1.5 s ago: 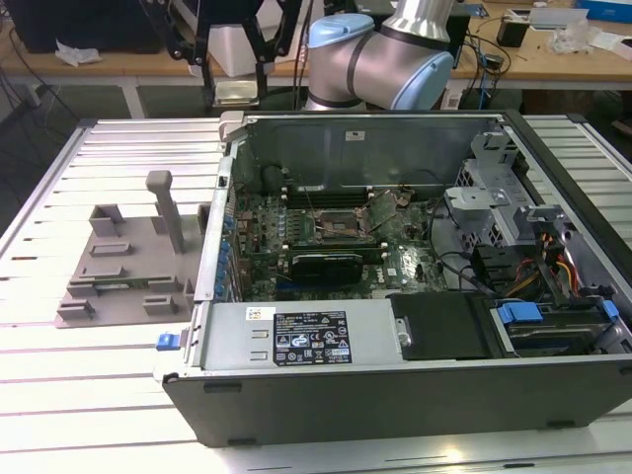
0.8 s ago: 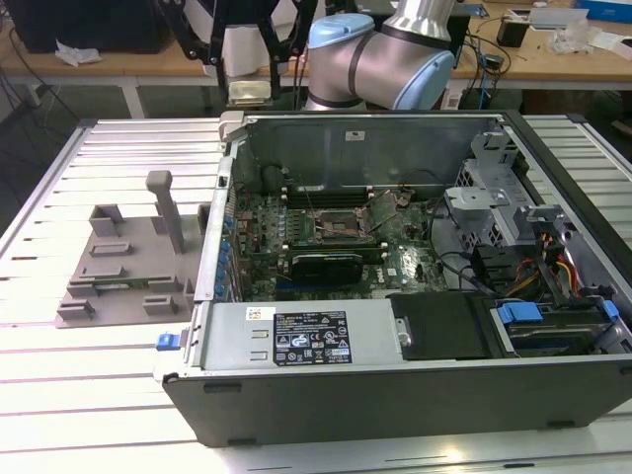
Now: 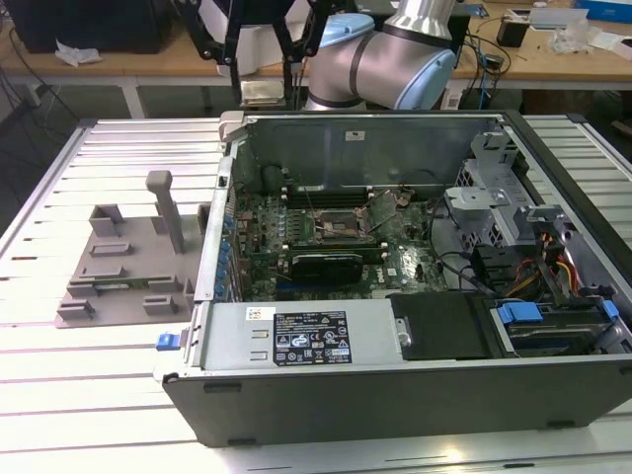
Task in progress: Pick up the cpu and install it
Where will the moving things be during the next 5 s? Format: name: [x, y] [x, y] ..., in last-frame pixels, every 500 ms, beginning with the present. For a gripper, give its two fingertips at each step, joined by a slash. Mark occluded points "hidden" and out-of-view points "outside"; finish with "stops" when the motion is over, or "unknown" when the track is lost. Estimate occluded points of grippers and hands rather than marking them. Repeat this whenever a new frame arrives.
square silver CPU chip: [263, 93] [270, 93] [278, 93] [287, 93] [297, 93] [305, 93] [312, 93] [320, 93] [327, 98] [333, 111] [339, 123]
gripper: [284, 94]/[242, 96] [295, 94]/[253, 96] [302, 94]/[260, 95] [313, 94]/[272, 96] [320, 94]/[278, 96] [328, 94]/[287, 96] [334, 94]/[292, 96] [342, 94]/[301, 96] [349, 94]/[308, 95] [364, 100]/[324, 101] [362, 130]/[326, 132]

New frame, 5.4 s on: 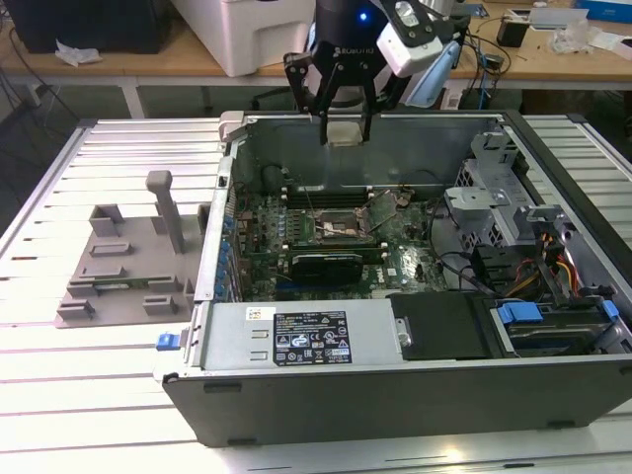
square silver CPU chip: [344, 133] [343, 138] [343, 143] [343, 148] [342, 155] [341, 160] [341, 166] [342, 173] [345, 179] stops
gripper: [361, 135]/[326, 137] [360, 141]/[326, 142] [359, 145]/[325, 146] [358, 150]/[325, 152] [357, 156]/[325, 158] [356, 163]/[325, 164] [355, 169]/[324, 171] [357, 175]/[326, 176] [359, 181]/[328, 183] stops

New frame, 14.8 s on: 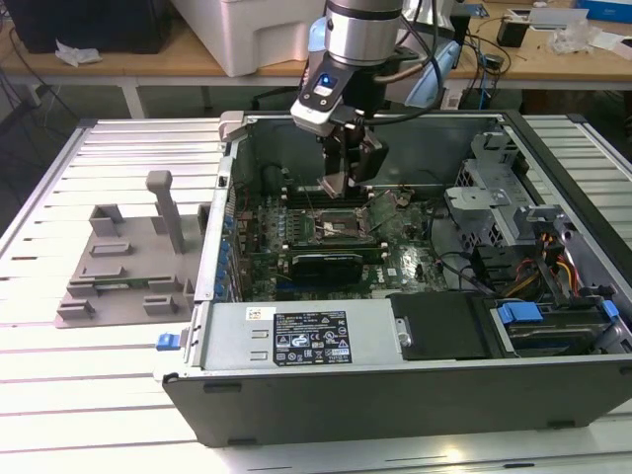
square silver CPU chip: [337, 185] [336, 185] [336, 185] [336, 185] [336, 184] [336, 185] [337, 187] [338, 191] [339, 195] [338, 201] [338, 206]
gripper: [348, 194]/[332, 176] [346, 194]/[333, 176] [345, 194]/[334, 175] [344, 194]/[335, 175] [342, 194]/[336, 175] [341, 194]/[336, 175] [343, 198]/[339, 179] [343, 200]/[339, 181] [343, 204]/[339, 185] [342, 210]/[338, 191] [341, 218]/[337, 199]

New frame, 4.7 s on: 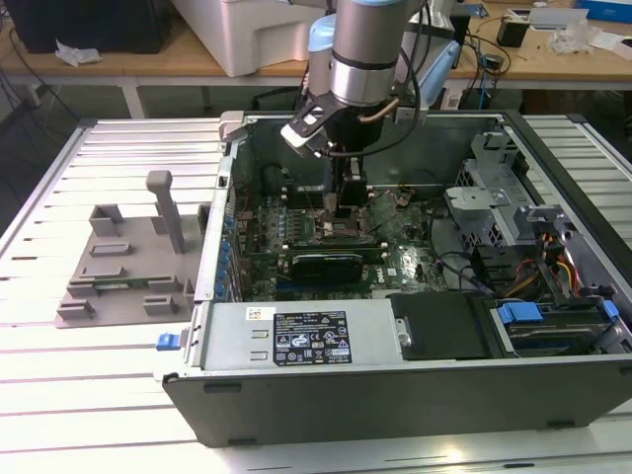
square silver CPU chip: [338, 203] [338, 207] [338, 212] [338, 216] [338, 220] stops
gripper: [342, 213]/[338, 194] [341, 222]/[337, 203] [340, 228]/[337, 209] [340, 231]/[336, 212] stops

